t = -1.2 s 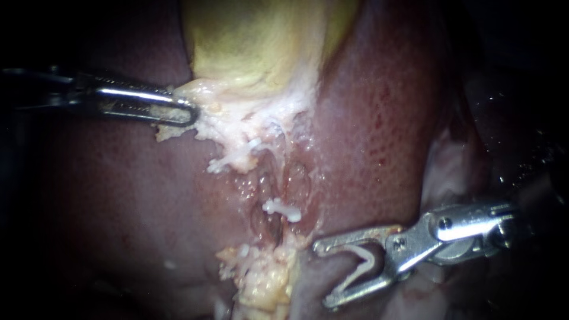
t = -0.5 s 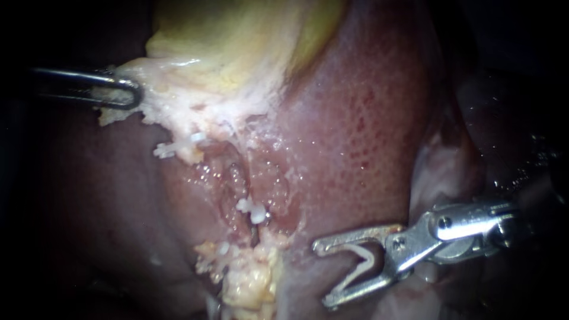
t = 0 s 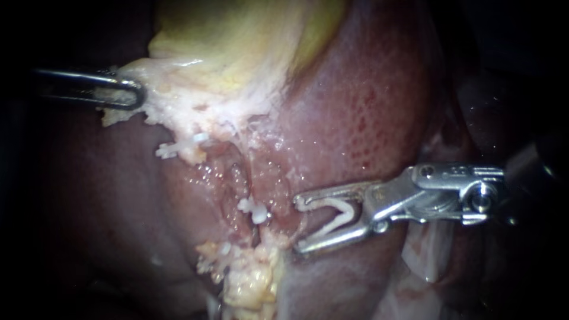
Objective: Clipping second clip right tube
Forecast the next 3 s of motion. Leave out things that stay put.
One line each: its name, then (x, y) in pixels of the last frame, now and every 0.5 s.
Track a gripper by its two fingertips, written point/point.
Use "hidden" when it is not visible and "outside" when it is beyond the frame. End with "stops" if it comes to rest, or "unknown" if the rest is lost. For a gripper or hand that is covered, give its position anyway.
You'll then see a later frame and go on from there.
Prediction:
white surgical clip: (329, 220) (294, 197) (271, 194) (258, 192) hidden hidden hidden
right gripper: (296, 202)/(298, 249) (269, 183)/(263, 220) (246, 179)/(240, 215) (230, 183)/(224, 215) (222, 197)/(219, 221) (214, 211)/(214, 227) (210, 220)/(211, 230)

